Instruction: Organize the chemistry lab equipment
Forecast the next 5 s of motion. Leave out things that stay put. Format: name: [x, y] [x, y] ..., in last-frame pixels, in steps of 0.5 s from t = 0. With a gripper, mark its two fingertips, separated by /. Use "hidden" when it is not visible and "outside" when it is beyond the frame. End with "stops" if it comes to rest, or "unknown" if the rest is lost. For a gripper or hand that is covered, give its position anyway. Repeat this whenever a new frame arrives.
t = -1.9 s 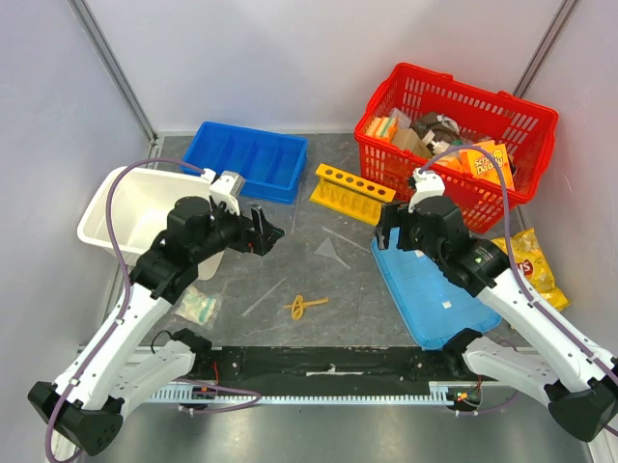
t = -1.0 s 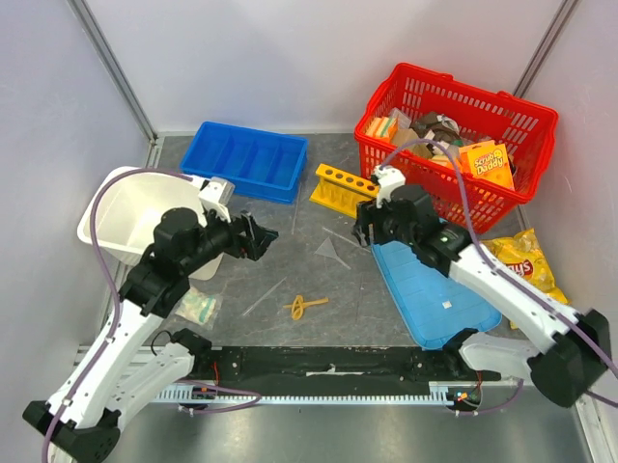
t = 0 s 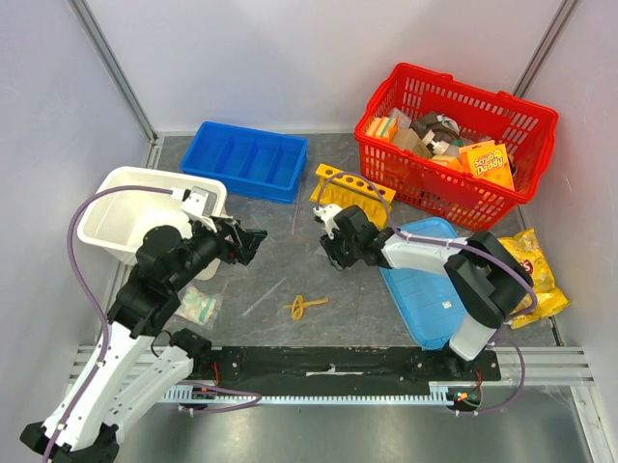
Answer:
clear plastic funnel: [330, 252] [322, 246] [312, 244] [310, 247] [308, 250] [305, 253] hidden hidden [183, 222] hidden hidden
robot's left gripper: [242, 221]/[265, 230] [250, 223]/[269, 231] [284, 232]/[295, 238] [299, 243]/[306, 248] [304, 247]/[308, 249] [304, 245]/[304, 245] [255, 191]/[255, 191] [169, 203]/[169, 203] [170, 216]/[173, 214] [179, 209]/[193, 201] [236, 229]/[254, 227]
robot's right gripper: [331, 262]/[339, 255] [336, 262]/[337, 261] [316, 258]/[316, 257] [313, 262]/[314, 261] [313, 263]/[313, 263] [313, 263]/[319, 256] [325, 247]/[348, 227] [332, 249]/[357, 229] [345, 252]/[374, 241] [348, 267]/[372, 258] [327, 282]/[341, 272]

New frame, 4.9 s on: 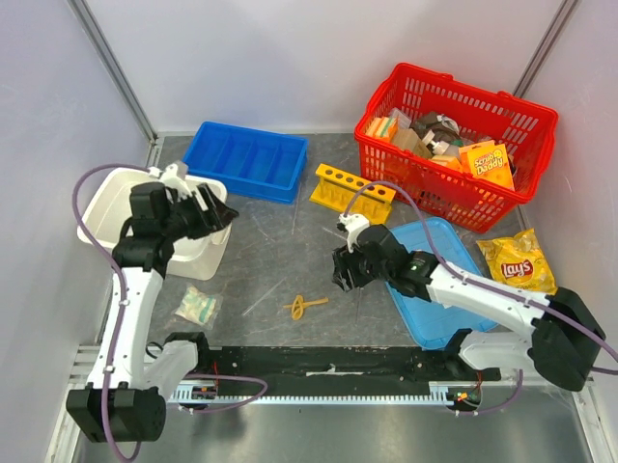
knotted amber rubber tubing: [303, 306] [303, 306] [303, 306] [302, 300] [298, 277] [292, 261] [291, 256] [287, 248] [236, 222] hidden hidden
robot's left gripper: [217, 219]/[236, 213] [240, 237]/[257, 239] [232, 236]/[250, 237] [231, 236]/[250, 237] [242, 241]/[258, 242] [261, 246]/[272, 246] [279, 254]/[284, 254] [282, 252]/[282, 252] [227, 202]/[227, 202] [164, 217]/[164, 217] [152, 226]/[173, 213]
robot's right gripper: [333, 279]/[348, 269] [315, 292]/[325, 279] [308, 310]/[314, 296] [312, 303]/[313, 301] [305, 284]/[305, 284] [299, 268]/[299, 268] [296, 266]/[296, 266] [291, 273]/[306, 257] [306, 273]/[328, 251] [313, 273]/[337, 252] [305, 280]/[328, 262]

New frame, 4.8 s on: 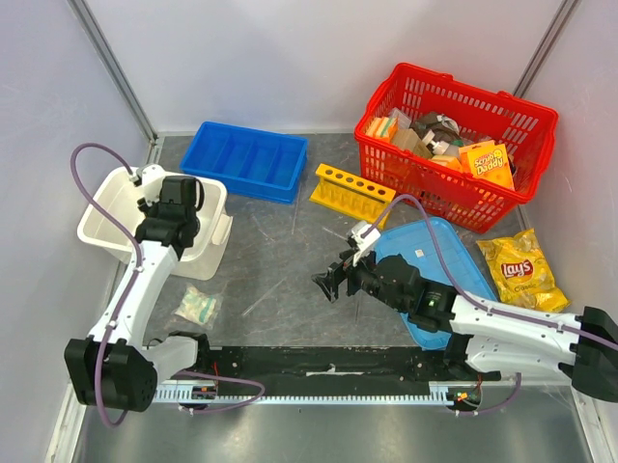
small clear bag of gloves: [198, 306] [198, 306] [198, 306] [198, 306] [198, 306] [203, 303] [219, 278] [256, 242] [252, 213] [240, 211] [205, 205]
robot's left gripper: [157, 224]/[166, 219] [158, 214]/[181, 201] [177, 207]/[202, 198] [184, 213]/[208, 205] [187, 215]/[210, 208] [187, 216]/[211, 209] [197, 214]/[219, 209] [232, 236]/[248, 236] [251, 244]/[265, 246] [249, 235]/[249, 235] [193, 208]/[193, 208]
robot's right gripper: [313, 276]/[337, 256] [287, 281]/[308, 267] [239, 284]/[252, 275] [221, 295]/[232, 287] [210, 303]/[221, 295] [220, 302]/[220, 302] [228, 277]/[228, 277] [266, 238]/[266, 238] [256, 217]/[256, 217] [252, 222]/[261, 218] [270, 234]/[299, 222]

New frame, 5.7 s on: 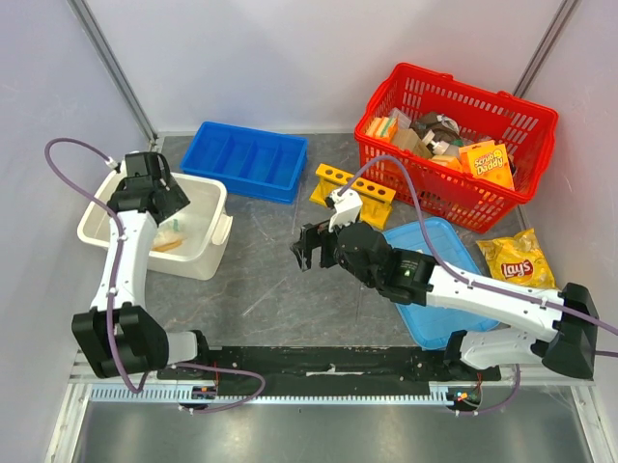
clear plastic pipette: [263, 298] [263, 298] [263, 298] [263, 298] [264, 298] [265, 302] [267, 259] [271, 189] [280, 165] [285, 168] [286, 171]
robot's left gripper: [153, 221]/[178, 204] [219, 205]/[243, 203] [255, 257]/[276, 263] [262, 282]/[277, 288] [264, 290]/[274, 294] [273, 295]/[273, 295] [275, 272]/[275, 272] [272, 167]/[272, 167] [285, 151]/[285, 151] [288, 153]/[288, 153] [281, 150]/[294, 152]
robot's right gripper: [293, 244]/[323, 232] [329, 256]/[348, 250] [351, 262]/[370, 257] [366, 254]/[384, 251] [371, 253]/[390, 250] [372, 253]/[392, 250] [362, 257]/[392, 253] [360, 264]/[390, 258] [356, 263]/[386, 256] stops

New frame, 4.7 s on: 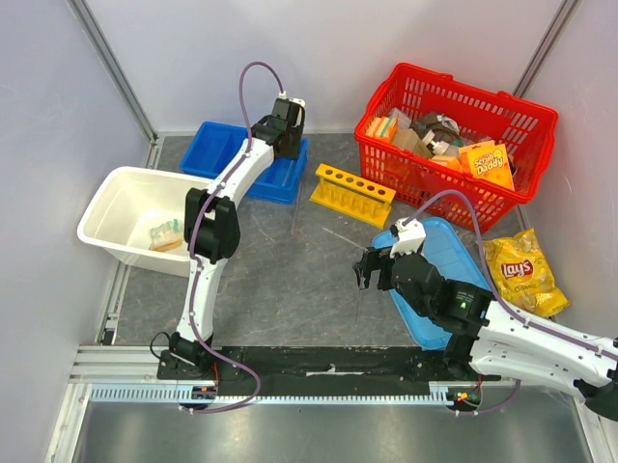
clear glass tube: [345, 239] [345, 239] hidden hidden hidden hidden hidden hidden [343, 263] [343, 263] hidden
robot's left gripper: [284, 153]/[293, 154] [271, 145]/[286, 147] [237, 208]/[252, 209] [237, 230]/[251, 231] [236, 229]/[250, 231] [237, 230]/[251, 231] [238, 228]/[252, 230] [254, 231]/[267, 233] [288, 227]/[299, 233] [323, 252]/[330, 260] [327, 259]/[332, 267]
robot's right gripper: [354, 263]/[385, 257] [351, 260]/[382, 252] [335, 235]/[357, 229] [316, 228]/[338, 223] [314, 228]/[336, 222] [311, 232]/[335, 225] [307, 241]/[329, 230] [309, 266]/[327, 253] [327, 239]/[349, 229] [387, 225]/[411, 221] [398, 228]/[423, 225]

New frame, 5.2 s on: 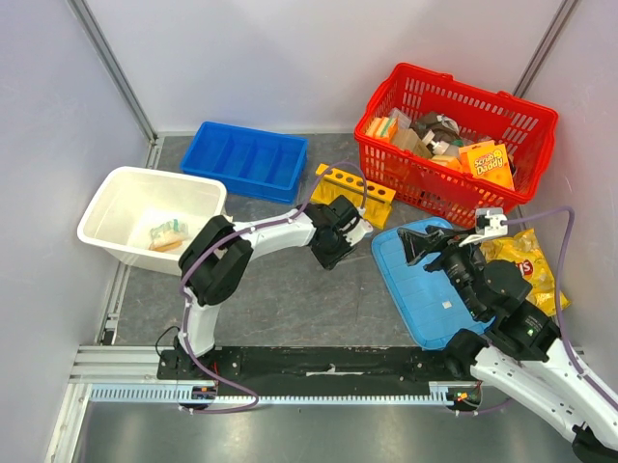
clear glass tube: hidden [341, 257] hidden [283, 162] hidden hidden hidden hidden hidden hidden hidden
robot's left gripper: [326, 261]/[331, 267] [316, 262]/[316, 262] [288, 194]/[288, 194] [285, 162]/[285, 162] [283, 169]/[287, 169] [278, 176]/[286, 177] [300, 236]/[307, 239] [311, 299]/[319, 305] [325, 312]/[328, 319] [330, 315]/[332, 325] [322, 321]/[324, 330]
robot's right gripper: [399, 228]/[423, 225] [394, 228]/[421, 226] [389, 229]/[418, 225] [377, 235]/[407, 229] [375, 234]/[404, 228] [375, 236]/[404, 230] [382, 239]/[411, 233] [390, 239]/[419, 235] [401, 239]/[430, 235] [413, 236]/[442, 233] [418, 235]/[447, 233]

